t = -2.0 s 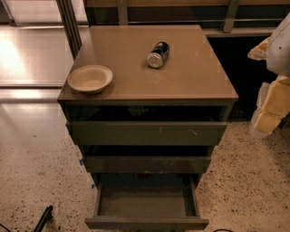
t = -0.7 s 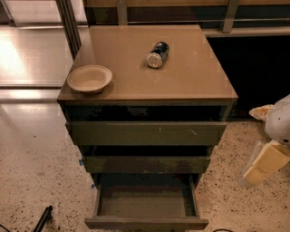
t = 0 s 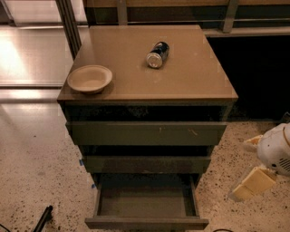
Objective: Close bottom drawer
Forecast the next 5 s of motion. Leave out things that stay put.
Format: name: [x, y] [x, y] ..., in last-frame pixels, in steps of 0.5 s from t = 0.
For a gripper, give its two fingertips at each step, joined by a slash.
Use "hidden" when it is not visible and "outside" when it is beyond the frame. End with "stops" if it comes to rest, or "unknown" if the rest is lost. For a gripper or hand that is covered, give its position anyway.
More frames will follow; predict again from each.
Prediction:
robot gripper: [231, 198]/[243, 145] [231, 183]/[237, 159] [234, 177]/[234, 172] [222, 204]/[222, 200] [204, 220]/[204, 217] [197, 227]/[198, 224] [193, 230]/[194, 227] [191, 225]/[192, 222] [189, 222]/[190, 219] [189, 223]/[190, 220] [189, 227]/[189, 224]

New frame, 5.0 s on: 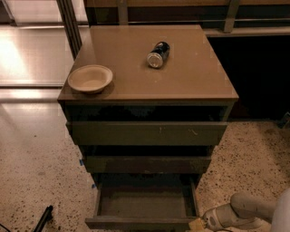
dark gray drawer: [147, 205] [147, 205] [147, 202] [147, 196] [147, 194] [147, 194] [147, 194] [147, 194] [147, 194] [147, 191] [147, 188]
robot gripper: [189, 227]/[189, 224] [187, 228]/[187, 225] [185, 225]/[185, 222] [182, 218]/[182, 215] [179, 211]/[179, 208] [178, 209]/[178, 206] [178, 210]/[178, 207] [179, 212]/[179, 210] stops

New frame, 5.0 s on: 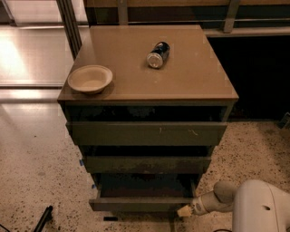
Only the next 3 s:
dark gray drawer: [147, 188] [146, 181] [146, 175] [146, 174] stops
robot gripper: [178, 214]/[178, 211] [176, 210]/[176, 207] [173, 203]/[173, 201] [165, 193]/[165, 190] [164, 189]/[164, 187] [166, 191]/[166, 188] [173, 196]/[173, 193]

